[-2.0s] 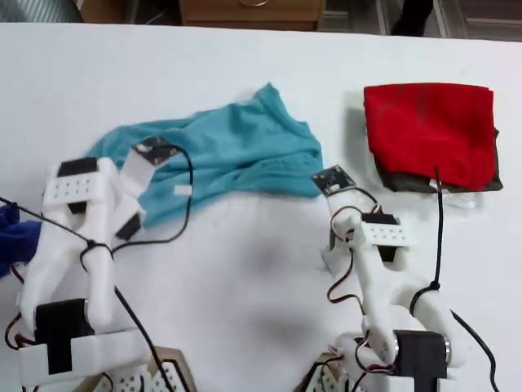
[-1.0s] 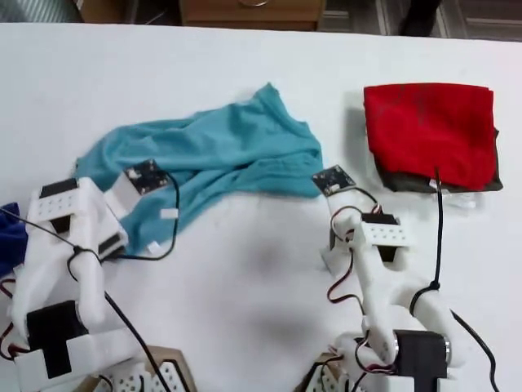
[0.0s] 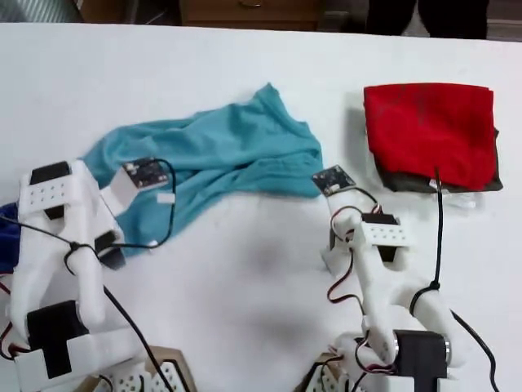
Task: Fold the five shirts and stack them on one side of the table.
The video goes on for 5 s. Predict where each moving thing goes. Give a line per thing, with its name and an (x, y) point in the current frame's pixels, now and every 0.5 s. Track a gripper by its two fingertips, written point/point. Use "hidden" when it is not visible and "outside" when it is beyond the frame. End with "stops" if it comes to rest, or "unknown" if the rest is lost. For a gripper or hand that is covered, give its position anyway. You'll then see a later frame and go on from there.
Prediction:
left gripper: (114, 247)/(92, 212) (117, 261)/(95, 228) (121, 256)/(97, 222) (120, 240)/(99, 207) (119, 239)/(98, 206) (112, 222)/(98, 201) (105, 203)/(99, 195) (94, 203)/(89, 196) (90, 202)/(85, 196) stops
right gripper: (334, 231)/(341, 229) (334, 231)/(341, 229) (334, 231)/(341, 229) (334, 231)/(341, 229) (334, 231)/(341, 229) (335, 225)/(342, 223) (336, 218)/(344, 216) (312, 181)/(324, 178) (301, 156)/(320, 151) (304, 139)/(319, 135) (305, 127)/(312, 124)

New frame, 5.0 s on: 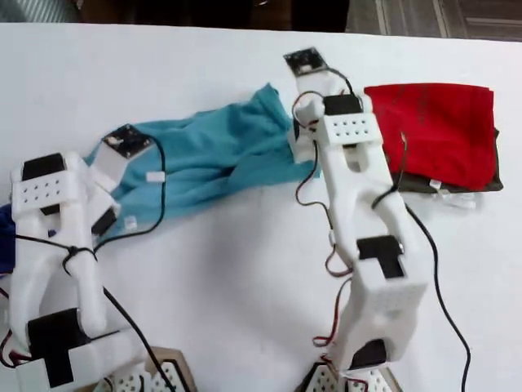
teal T-shirt: (193, 162) (207, 135) (216, 130) (206, 151) (206, 154) (207, 154) stops
left gripper: (90, 201)/(85, 195) (79, 160)/(73, 154) (81, 155)/(75, 148) (96, 180)/(89, 172) (101, 189)/(95, 180) (99, 184)/(92, 175) (106, 185)/(98, 175) (134, 184)/(119, 167) (152, 188)/(131, 162) (153, 184)/(135, 162) (152, 182)/(136, 163)
right gripper: (305, 127)/(312, 124) (322, 73)/(330, 70) (328, 48)/(337, 44) (325, 70)/(334, 66) (323, 74)/(332, 71) (323, 74)/(332, 71) (323, 74)/(332, 71) (323, 81)/(332, 78) stops

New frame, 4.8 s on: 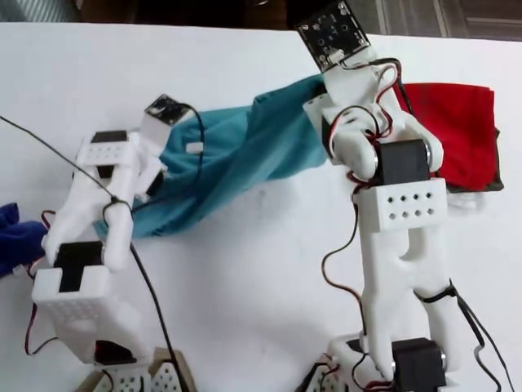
teal T-shirt: (210, 155) (210, 155) (210, 155) (211, 154) (211, 142) (216, 147) (219, 166) (219, 175) (219, 174) (219, 174) (220, 132)
left gripper: (147, 175)/(136, 163) (160, 193)/(136, 163) (164, 194)/(140, 164) (152, 164)/(146, 158) (123, 154)/(117, 147) (124, 178)/(119, 172) (143, 219)/(131, 201) (150, 228)/(136, 207) (151, 221)/(141, 207) (153, 214)/(147, 207) (100, 168)/(94, 160)
right gripper: (323, 82)/(332, 79) (323, 82)/(332, 79) (323, 82)/(332, 79) (323, 82)/(332, 79) (321, 54)/(330, 51) (324, 47)/(333, 44) (325, 69)/(334, 66) (325, 83)/(334, 80) (325, 83)/(334, 80) (325, 84)/(334, 81) (332, 33)/(342, 30)

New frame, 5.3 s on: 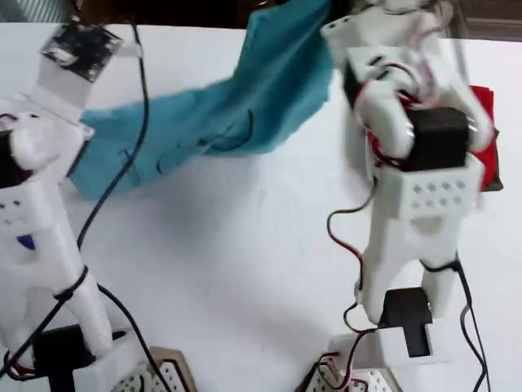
teal T-shirt: (220, 107) (224, 116) (263, 132) (276, 162) (290, 191) (287, 205) (259, 197) (232, 189) (225, 196) (223, 205) (224, 211)
left gripper: (68, 140)/(62, 132) (51, 125)/(44, 117) (47, 128)/(38, 123) (34, 145)/(25, 141) (22, 162)/(12, 159) (26, 161)/(16, 158) (55, 136)/(48, 132) (85, 111)/(79, 105) (100, 122)/(94, 116) (108, 145)/(102, 139) (101, 178)/(94, 173)
right gripper: (337, 2)/(347, 0) (368, 2)/(379, 0) (462, 21)/(483, 20) (481, 68)/(498, 68) (499, 115)/(512, 116) (479, 126)/(490, 127) (403, 82)/(412, 81) (326, 37)/(334, 35) (304, 65)/(312, 62) (300, 103)/(307, 101) (312, 114)/(319, 112)

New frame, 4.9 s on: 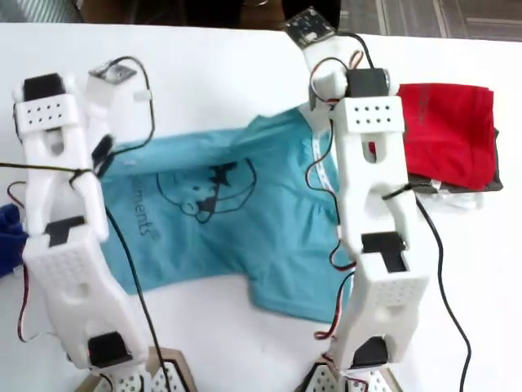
teal T-shirt: (223, 209) (225, 218) (229, 226) (231, 230) stops
left gripper: (100, 170)/(94, 165) (102, 210)/(96, 204) (105, 247)/(99, 241) (105, 265)/(99, 259) (105, 271)/(99, 265) (106, 281)/(97, 271) (101, 252)/(84, 236) (95, 215)/(67, 191) (105, 223)/(77, 202) (113, 227)/(86, 208) (112, 217)/(91, 202)
right gripper: (310, 110)/(317, 108) (319, 131)/(326, 129) (337, 207)/(344, 205) (342, 226)/(349, 224) (341, 243)/(348, 240) (339, 253)/(348, 251) (341, 246)/(357, 240) (345, 234)/(369, 225) (339, 209)/(362, 201) (333, 186)/(354, 179) (328, 175)/(344, 170)

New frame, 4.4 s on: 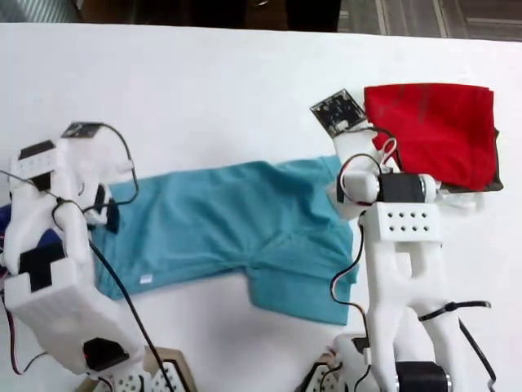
teal T-shirt: (231, 233) (231, 232) (230, 232) (228, 231) (221, 230) (218, 229) stops
left gripper: (113, 229)/(85, 210) (112, 219)/(90, 203) (111, 208)/(96, 196) (109, 195)/(97, 185) (105, 177)/(92, 168) (111, 196)/(100, 187) (123, 244)/(113, 236) stops
right gripper: (334, 189)/(356, 181) (329, 178)/(346, 172) (324, 167)/(336, 163) (318, 159)/(327, 156) (308, 157)/(319, 153) (292, 188)/(302, 184) (273, 243)/(281, 238) (278, 229)/(286, 224) (278, 219)/(285, 214) (270, 216)/(277, 211) (262, 213)/(269, 208)

